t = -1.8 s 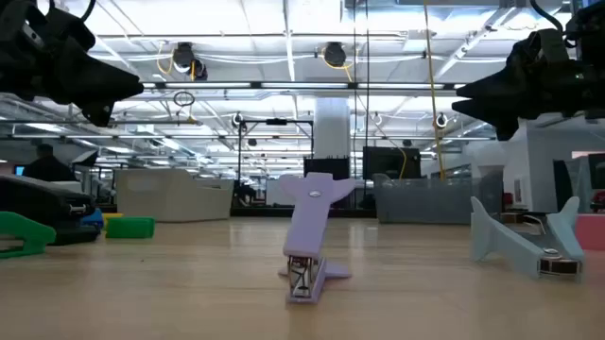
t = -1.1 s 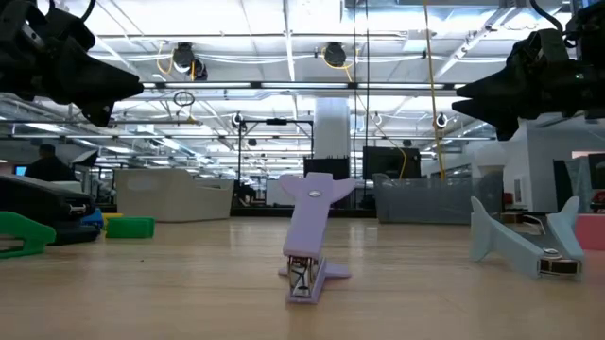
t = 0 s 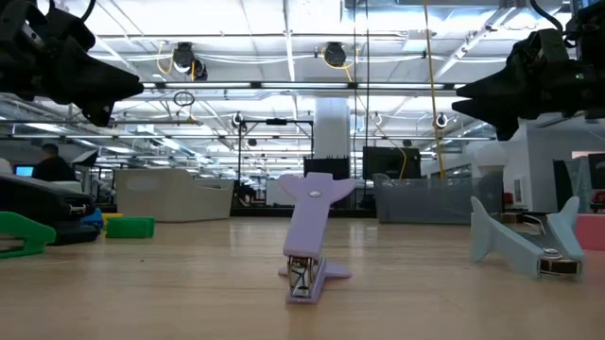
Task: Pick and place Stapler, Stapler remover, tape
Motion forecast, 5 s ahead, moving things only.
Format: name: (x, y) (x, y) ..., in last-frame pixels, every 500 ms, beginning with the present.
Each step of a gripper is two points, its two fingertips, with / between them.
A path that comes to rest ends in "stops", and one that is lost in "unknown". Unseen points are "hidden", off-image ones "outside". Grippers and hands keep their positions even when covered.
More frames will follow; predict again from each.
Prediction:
robot's left gripper: (144, 88)/(139, 81) (144, 88)/(139, 81) (144, 88)/(139, 81) (147, 66)/(143, 56) (150, 45)/(146, 34) (162, 46)/(159, 35) (163, 91)/(164, 82) stops
robot's right gripper: (456, 118)/(453, 129) (456, 115)/(453, 127) (456, 115)/(453, 127) (455, 114)/(453, 128) (455, 114)/(453, 128) (455, 113)/(453, 128) (465, 38)/(457, 58) outside/(455, 11) (568, 26)/(566, 43) outside outside

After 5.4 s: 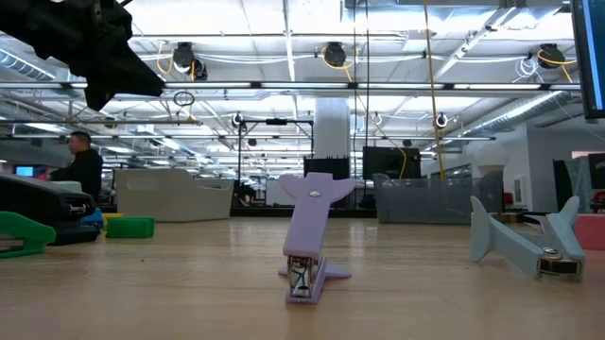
robot's left gripper: (164, 92)/(165, 85) (164, 92)/(165, 85) (164, 92)/(165, 84) (164, 92)/(165, 84) (164, 92)/(165, 85) (164, 92)/(165, 84) (164, 92)/(165, 84) (165, 90)/(166, 83) (181, 50)/(181, 40) (225, 9)/outside outside
robot's right gripper: outside outside outside outside outside outside outside outside (574, 50)/(570, 60) (404, 3)/(402, 11) outside

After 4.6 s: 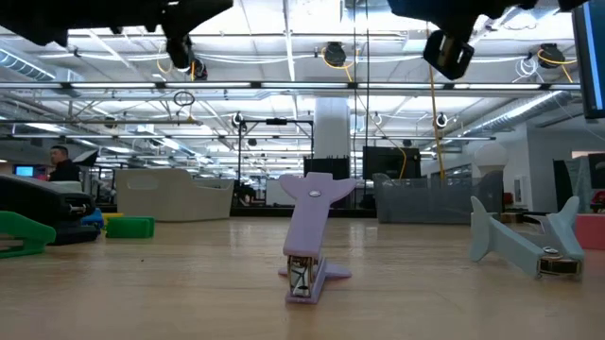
blue tape roll: (405, 2) hidden (382, 1) (358, 3) (352, 2) (346, 4) (344, 5) (343, 6) (343, 5) (344, 4) (349, 3)
robot's left gripper: outside outside outside outside outside outside outside (320, 15)/(321, 13) outside outside outside
robot's right gripper: outside/(393, 7) outside (372, 5)/(371, 12) (346, 11)/(347, 18) (339, 8)/(340, 14) (333, 12)/(334, 19) stops

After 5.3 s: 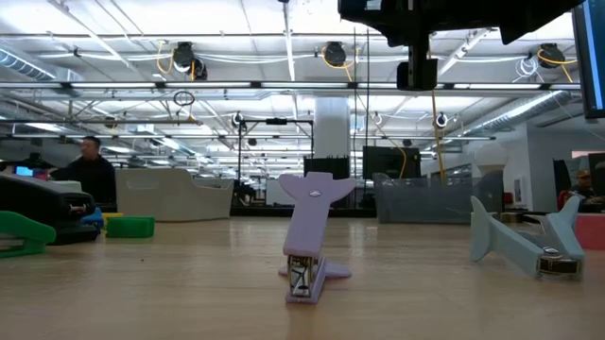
blue tape roll: (352, 2) (348, 7) (345, 11) (344, 10) (343, 8) (342, 11) (323, 31) (245, 108) (199, 137) (184, 154) (195, 170)
robot's left gripper: outside outside outside outside outside outside (325, 27)/(326, 26) (238, 107)/(238, 108) (191, 133)/(193, 133) (179, 151)/(181, 151) (185, 166)/(187, 167)
robot's right gripper: (334, 15)/(335, 22) (332, 20)/(333, 26) (332, 20)/(333, 26) (332, 19)/(333, 26) (331, 19)/(332, 25) (331, 19)/(332, 26) (333, 20)/(335, 40) (332, 14)/(335, 43) (332, 9)/(333, 38) outside/(346, 17) outside

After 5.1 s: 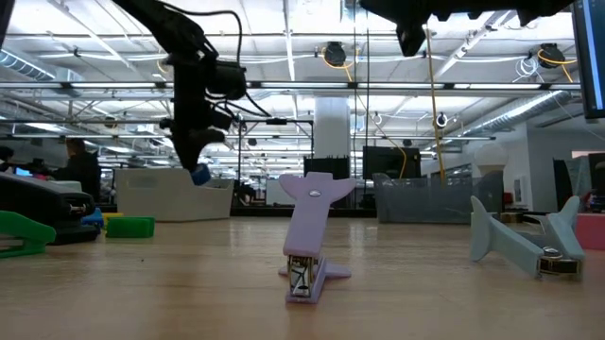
robot's left gripper: (186, 171)/(188, 171) (180, 186)/(181, 187) (185, 188)/(188, 191) (184, 188)/(187, 191) (177, 188)/(180, 191) (228, 141)/(231, 140) (252, 65)/(253, 57) (277, 50)/(276, 42) (247, 73)/(247, 63) stops
robot's right gripper: outside/(360, 4) outside/(361, 6) outside/(361, 6) outside/(360, 6) outside/(361, 6) outside/(361, 6) outside outside/(440, 4) outside outside outside

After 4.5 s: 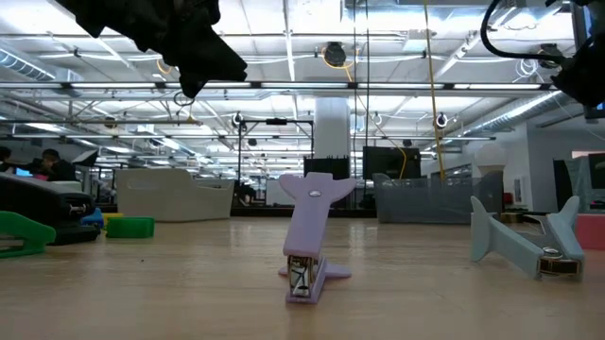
red tape roll: hidden hidden hidden hidden hidden hidden (417, 25) (390, 23) (344, 22) stops
robot's left gripper: (247, 76)/(246, 67) (247, 76)/(246, 67) (247, 76)/(246, 68) (247, 76)/(246, 67) (247, 76)/(246, 67) (246, 76)/(247, 66) (263, 35)/(263, 24) outside outside (316, 17)/(318, 7) (317, 15)/(318, 5)
robot's right gripper: outside outside outside outside outside (575, 139)/(581, 145) (430, 35)/(430, 41) (373, 39)/(373, 43) (342, 40)/(343, 44) (339, 36)/(340, 40) (338, 35)/(339, 39)

